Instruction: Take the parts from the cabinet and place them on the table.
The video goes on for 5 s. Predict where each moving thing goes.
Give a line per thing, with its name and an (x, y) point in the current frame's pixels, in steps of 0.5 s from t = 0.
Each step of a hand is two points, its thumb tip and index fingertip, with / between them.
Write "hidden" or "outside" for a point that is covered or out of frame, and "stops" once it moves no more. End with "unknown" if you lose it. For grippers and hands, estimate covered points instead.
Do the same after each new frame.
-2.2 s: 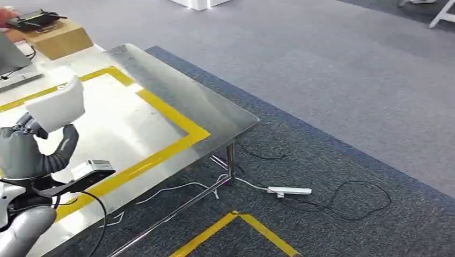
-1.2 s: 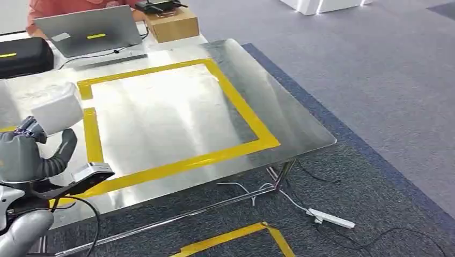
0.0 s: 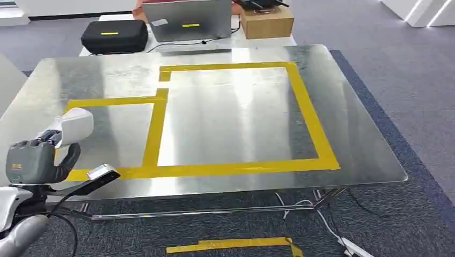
white curved plastic cover: (69, 128) (89, 149) (98, 158) (102, 160) (106, 160) (109, 159) (110, 160) (111, 157) (119, 147) (128, 129) (131, 114)
left robot hand: (75, 145)/(58, 135) (99, 169)/(97, 160) (112, 183)/(119, 172) (118, 182)/(120, 162) (122, 176)/(114, 146) (126, 170)/(108, 131) (124, 170)/(102, 126) (122, 171)/(100, 127) (121, 170)/(98, 127) (120, 172)/(98, 130) (121, 184)/(103, 146)

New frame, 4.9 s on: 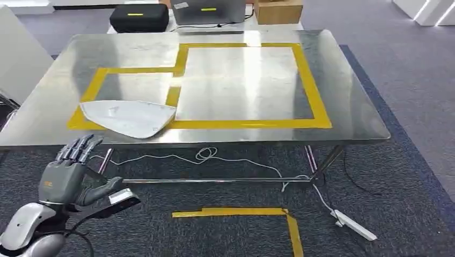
white curved plastic cover: (129, 118) (138, 101) (139, 88) (146, 76) (153, 63) (159, 51) (160, 42) (169, 35) (166, 34) (167, 33) (188, 31)
left robot hand: (121, 179)/(102, 139) (125, 206)/(107, 177) (134, 240)/(112, 224) outside outside outside outside outside outside outside outside

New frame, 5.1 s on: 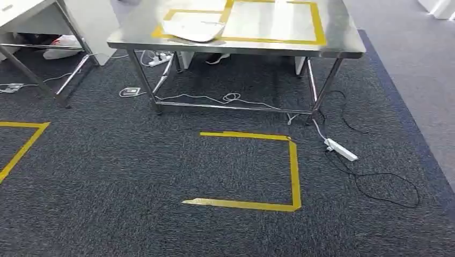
white curved plastic cover: (193, 31) (244, 31) (307, 32) (361, 34) (429, 50) (453, 55) hidden hidden hidden hidden hidden

